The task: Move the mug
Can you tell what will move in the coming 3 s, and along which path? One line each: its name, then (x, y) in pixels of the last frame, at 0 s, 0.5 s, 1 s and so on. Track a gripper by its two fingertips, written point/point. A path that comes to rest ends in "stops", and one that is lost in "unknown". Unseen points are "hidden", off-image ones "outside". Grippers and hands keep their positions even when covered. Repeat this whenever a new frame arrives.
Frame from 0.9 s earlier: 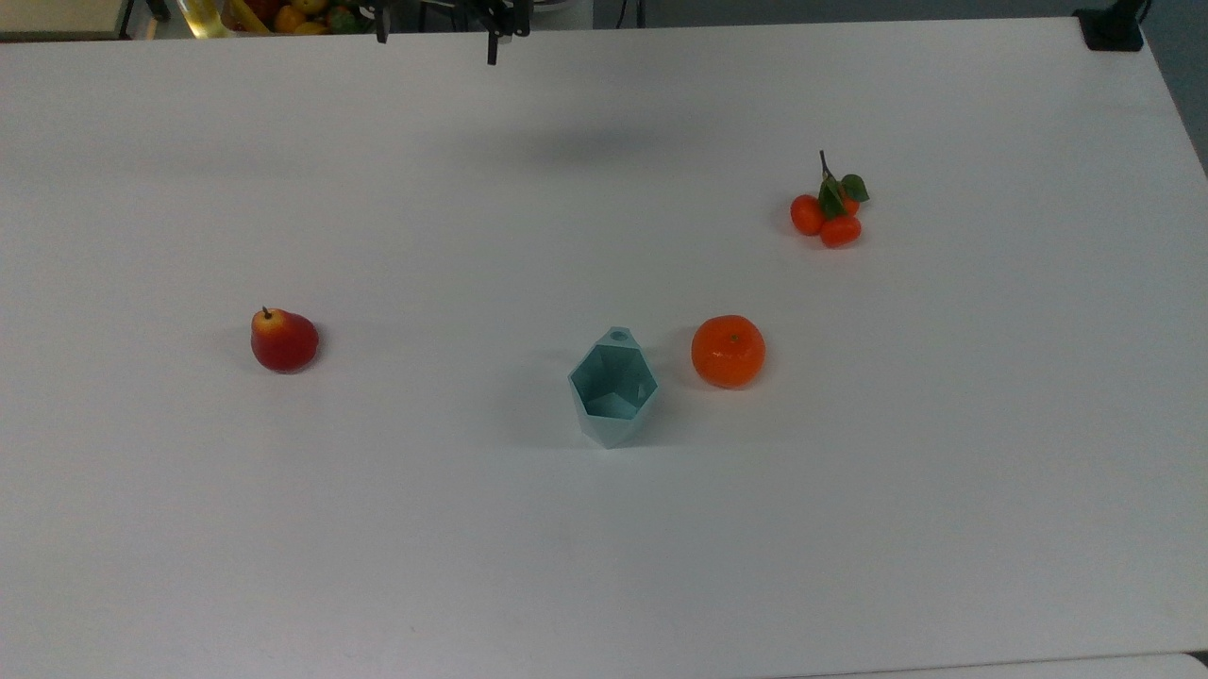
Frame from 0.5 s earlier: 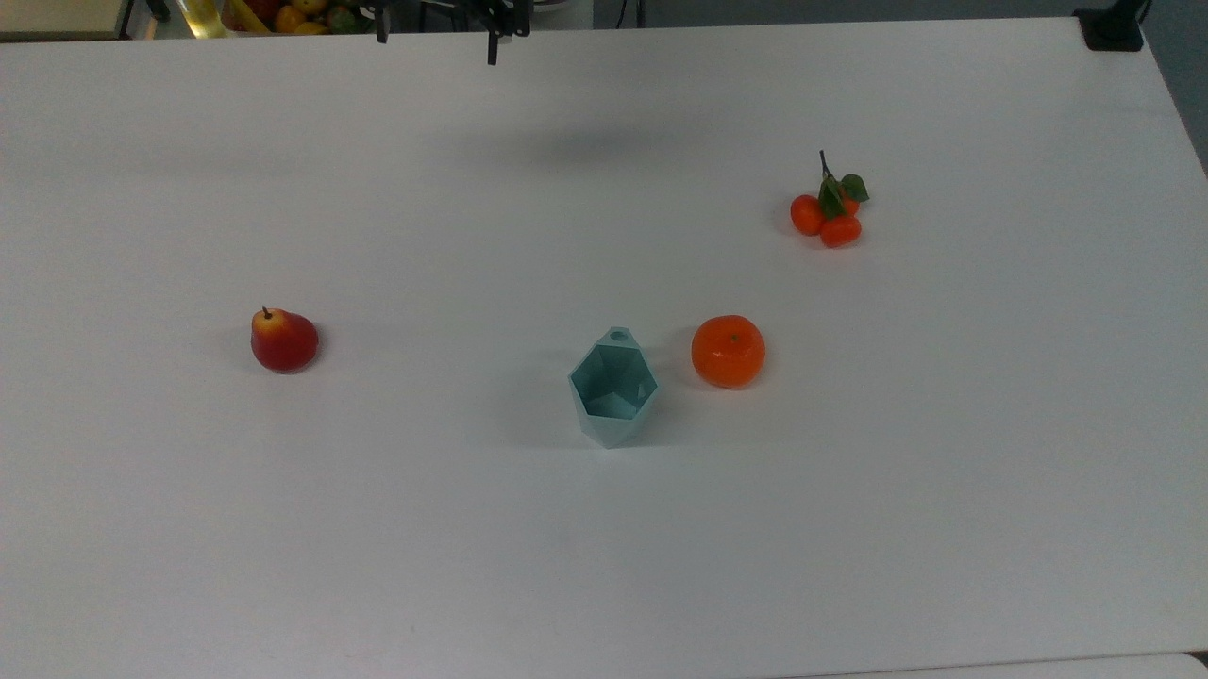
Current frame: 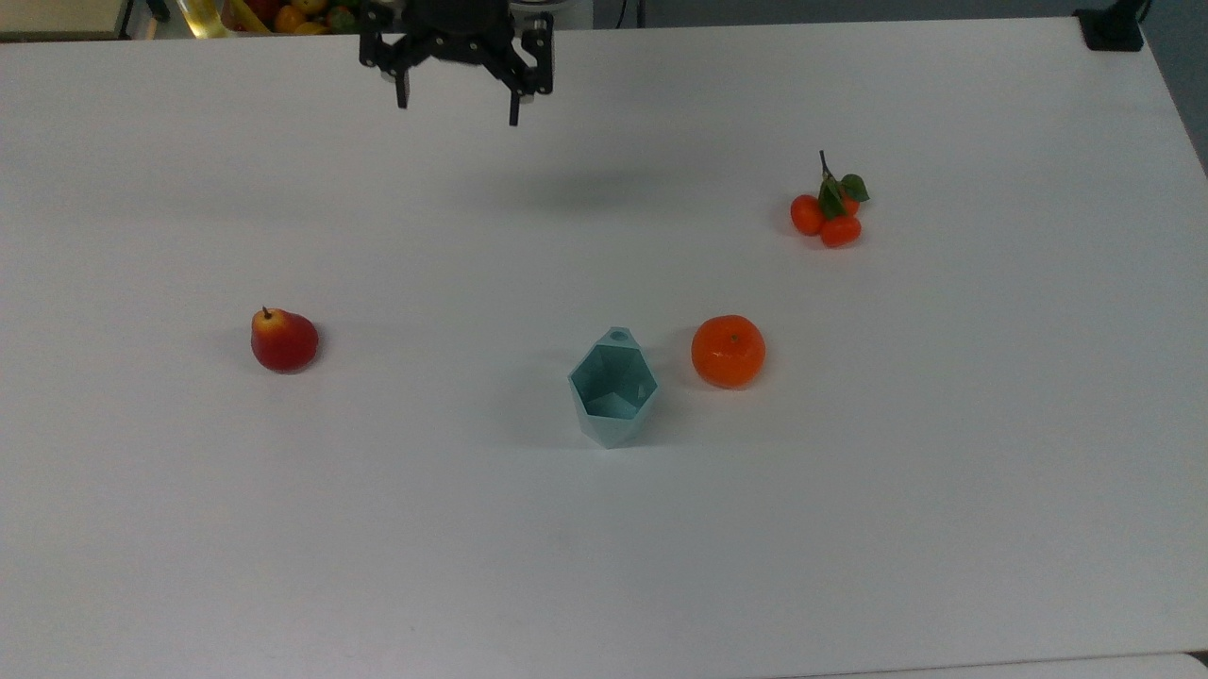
teal hexagonal mug: (613, 389) (613, 389) (614, 388) (606, 386) (553, 384) (479, 289) (452, 220)
gripper: (409, 103)/(509, 118) (532, 241)/(626, 250) (577, 323)/(661, 333) (612, 361)/(640, 363) (580, 364)/(602, 367) (468, 252)/(489, 257) (455, 184)/(479, 191)

